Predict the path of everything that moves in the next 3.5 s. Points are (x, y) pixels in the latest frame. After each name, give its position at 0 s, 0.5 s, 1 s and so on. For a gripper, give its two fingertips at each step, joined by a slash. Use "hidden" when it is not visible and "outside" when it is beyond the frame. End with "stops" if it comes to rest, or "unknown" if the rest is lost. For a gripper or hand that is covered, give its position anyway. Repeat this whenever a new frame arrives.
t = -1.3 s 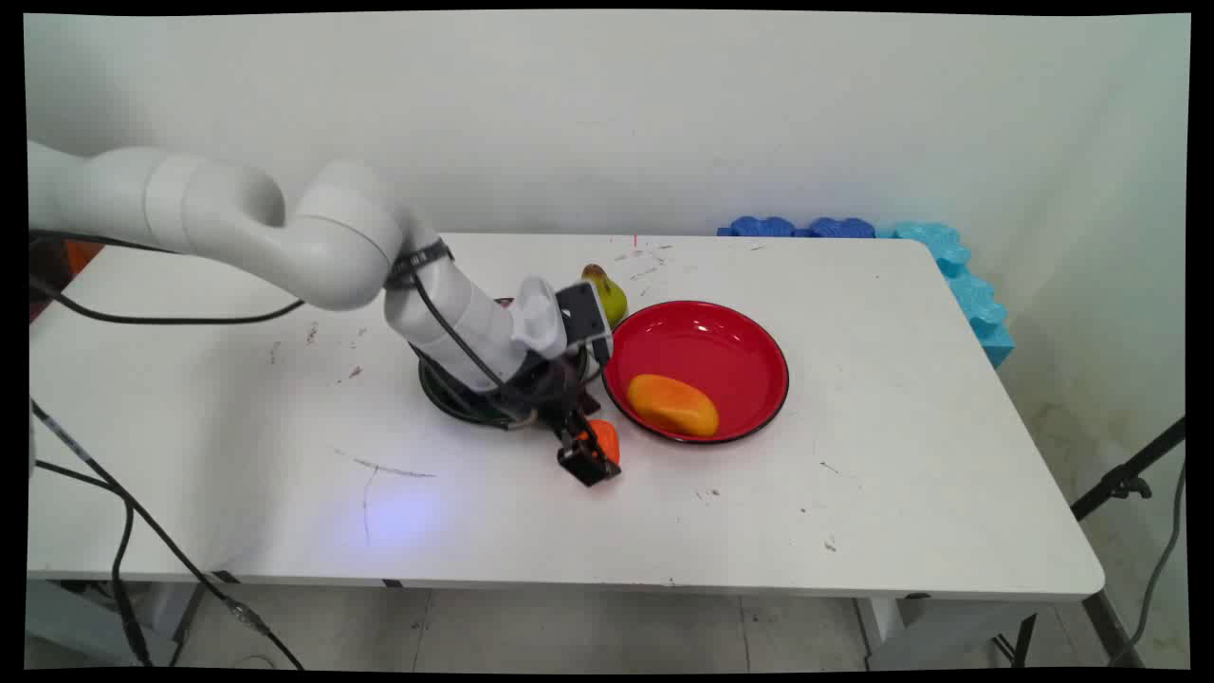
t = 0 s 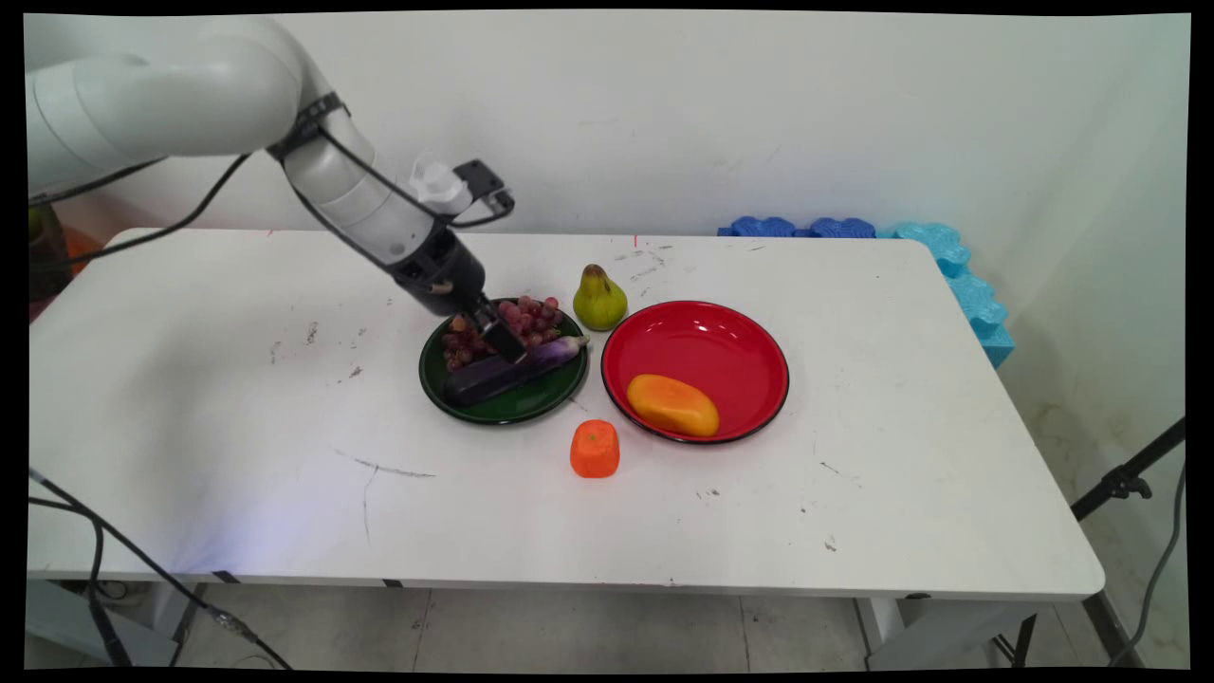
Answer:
purple eggplant: (512, 370) (512, 370) (512, 370) (526, 346) (539, 323) (557, 346) (578, 401) (599, 456)
robot gripper: (518, 359)/(505, 324) (504, 378)/(490, 343) (489, 398)/(476, 362) (499, 374)/(490, 340) (508, 349)/(505, 318) (522, 372)/(521, 341) (539, 425)/(540, 394) (556, 479)/(558, 447)

